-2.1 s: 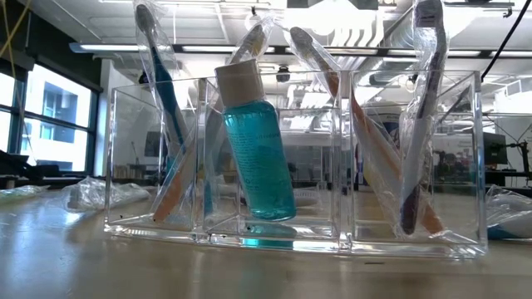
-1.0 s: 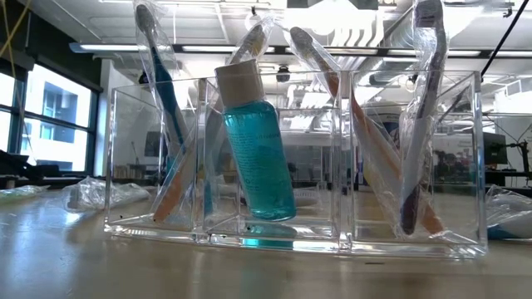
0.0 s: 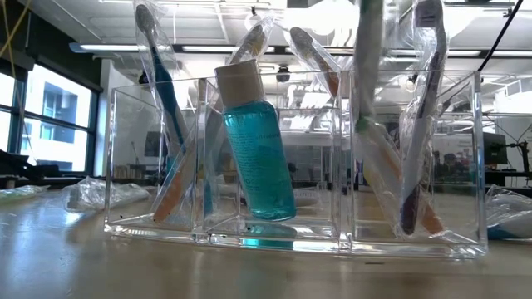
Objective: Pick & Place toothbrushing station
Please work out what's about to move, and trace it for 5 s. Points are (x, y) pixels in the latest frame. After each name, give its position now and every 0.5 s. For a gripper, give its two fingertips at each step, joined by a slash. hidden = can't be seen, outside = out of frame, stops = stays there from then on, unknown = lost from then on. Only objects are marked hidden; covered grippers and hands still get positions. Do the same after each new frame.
clear acrylic organizer: (295, 163) (298, 164) (326, 164) stops
wrapped green toothbrush: (367, 62) (374, 98) (419, 110) (421, 110) (406, 112) (384, 110) stops
teal mouthwash bottle: (256, 143) (263, 144) (297, 146) stops
wrapped teal toothbrush: (172, 112) (174, 112) (200, 110) stops
wrapped orange toothbrush: (208, 123) (212, 125) (240, 127) stops
wrapped orange toothbrush: (366, 131) (371, 127) (383, 127) stops
wrapped purple toothbrush: (421, 116) (412, 126) (444, 120) (446, 120) (440, 128) (431, 130) stops
right gripper: outside outside (391, 3)/(387, 12) (389, 4)/(385, 14) (407, 0)/(393, 27) (407, 0)/(387, 12) outside outside outside outside outside

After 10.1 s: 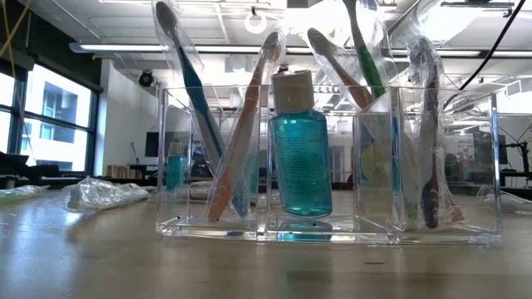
wrapped blue and white toothbrush: hidden hidden hidden hidden hidden hidden hidden (58, 16) (160, 12) (200, 32) (199, 49)

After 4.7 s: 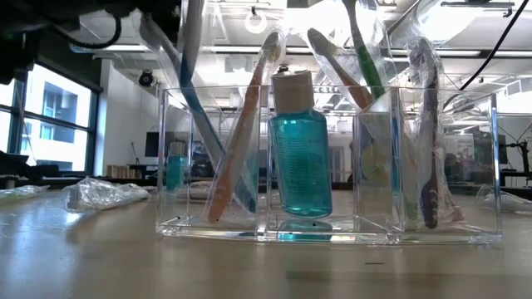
clear acrylic organizer: (329, 164) (329, 164) (328, 164) (306, 164) (301, 164) stops
wrapped green toothbrush: (383, 110) (383, 110) (383, 110) (359, 108) (353, 107) stops
wrapped blue and white toothbrush: (192, 42) (204, 53) (207, 92) (203, 111) (209, 112) (214, 111) (216, 110) (227, 107) stops
teal mouthwash bottle: (300, 146) (300, 146) (300, 146) (280, 147) (275, 147) stops
wrapped teal toothbrush: (199, 115) (199, 115) (199, 116) (186, 118) stops
wrapped orange toothbrush: (244, 127) (244, 127) (241, 128) (226, 127) stops
wrapped orange toothbrush: (385, 126) (385, 126) (384, 126) (367, 128) (362, 128) stops
wrapped purple toothbrush: (430, 132) (430, 132) (428, 133) (406, 136) (401, 136) stops
left gripper: outside (208, 0)/(195, 0) (227, 0)/(214, 6) (260, 11)/(243, 21) (286, 7)/(266, 20) (287, 2)/(286, 23) (280, 0)/(288, 20) (237, 0)/(241, 0) outside outside outside

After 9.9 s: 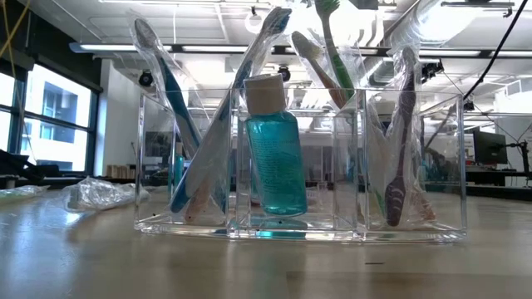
wrapped orange toothbrush: hidden (433, 14) (408, 41) (383, 68) (397, 88) (409, 110) (401, 115) (389, 111) (382, 108) stops
right gripper: outside outside outside (362, 0)/(366, 0) (370, 0)/(372, 7) (384, 21)/(375, 36) (403, 5)/(374, 26) outside outside outside outside

